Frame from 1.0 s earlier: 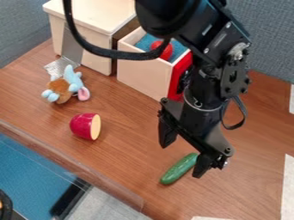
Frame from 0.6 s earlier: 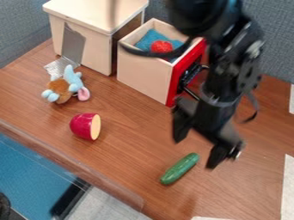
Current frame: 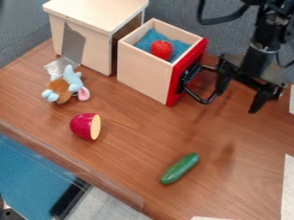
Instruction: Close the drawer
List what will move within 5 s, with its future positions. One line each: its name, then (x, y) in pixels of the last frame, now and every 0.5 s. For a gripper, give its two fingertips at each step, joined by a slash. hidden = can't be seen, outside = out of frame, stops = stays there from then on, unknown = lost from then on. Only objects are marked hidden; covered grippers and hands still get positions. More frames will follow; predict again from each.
wooden drawer with red front: (162, 62) (162, 62) (162, 62) (162, 62) (160, 61) (153, 58) (155, 55) (153, 52) (146, 52) (138, 50) (127, 42)
red toy strawberry: (162, 50) (162, 50) (162, 50) (162, 50) (159, 49) (152, 46) (153, 44) (152, 41) (147, 41) (139, 40) (127, 34)
black robot gripper: (219, 95)/(251, 113) (219, 85)/(246, 100) (211, 88)/(233, 104) (210, 91)/(221, 99) (209, 90)/(216, 96) (203, 86)/(210, 91) (204, 81)/(212, 87) (203, 80)/(209, 85) (193, 85)/(200, 90) (186, 78)/(194, 83) (176, 59)/(183, 63)

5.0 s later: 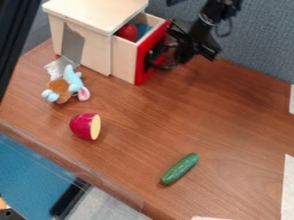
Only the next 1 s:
wooden drawer with red front: (127, 42) (120, 40) (116, 39)
red toy strawberry: (127, 34) (121, 32) (117, 31)
black robot gripper: (176, 59)/(183, 63) (169, 57)/(177, 62) (160, 66)/(170, 71)

